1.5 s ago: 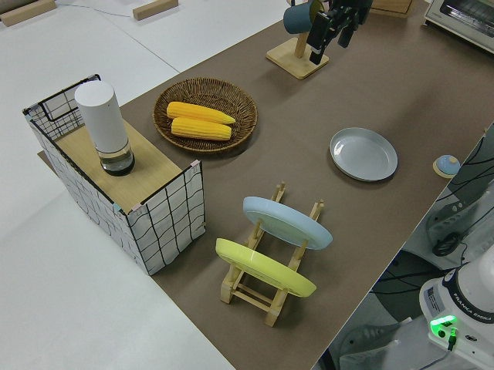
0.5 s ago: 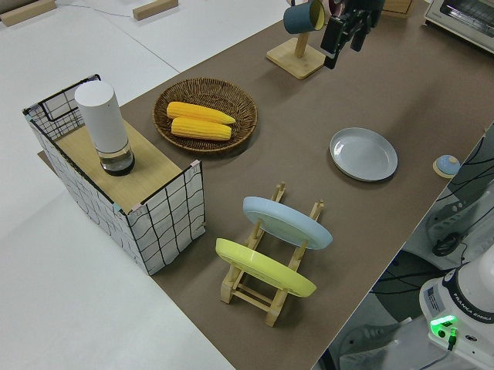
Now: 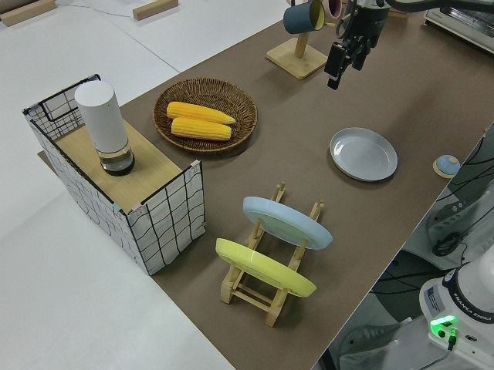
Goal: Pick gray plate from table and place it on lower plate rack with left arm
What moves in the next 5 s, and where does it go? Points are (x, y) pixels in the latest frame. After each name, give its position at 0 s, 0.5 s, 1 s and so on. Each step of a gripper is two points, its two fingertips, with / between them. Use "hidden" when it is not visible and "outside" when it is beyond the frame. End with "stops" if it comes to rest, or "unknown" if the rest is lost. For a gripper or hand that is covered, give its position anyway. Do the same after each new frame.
gray plate: (364, 154) (364, 154) (364, 154) (364, 154) (364, 154) (365, 153) (369, 150) (369, 147) (369, 144) (371, 136) (377, 121)
black robot gripper: (333, 88)/(357, 69) (332, 110)/(356, 92) (332, 133)/(356, 115) (332, 154)/(355, 137) (332, 162)/(355, 145) (335, 165)/(352, 152) (340, 164)/(347, 158) (343, 159)/(348, 154) (346, 154)/(350, 149) (350, 144)/(354, 139) (356, 127)/(360, 123)

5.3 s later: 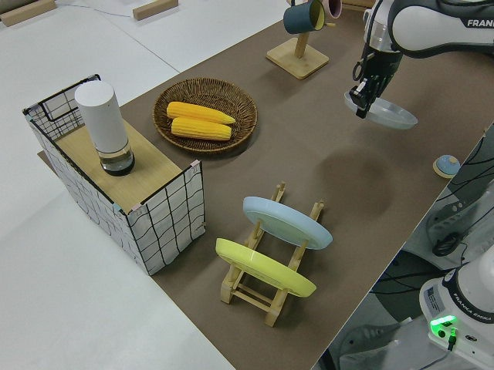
gray plate: (381, 111) (379, 100) (367, 102) (350, 109) (335, 124) (321, 141) (306, 159) (302, 168) (300, 176) (302, 182) (303, 187)
black robot gripper: (360, 116)/(364, 112) (359, 102)/(362, 97) (350, 98)/(353, 94) (336, 100)/(339, 96) (325, 112)/(328, 108) (314, 129)/(317, 125) (303, 146)/(306, 142) (302, 156)/(305, 152) (302, 163)/(307, 157) (304, 164)/(311, 155) (305, 166)/(315, 153)

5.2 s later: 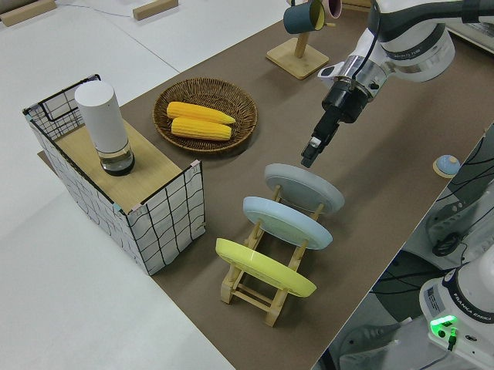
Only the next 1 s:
black robot gripper: (306, 166)/(317, 153) (318, 118)/(329, 104) (330, 69)/(340, 55)

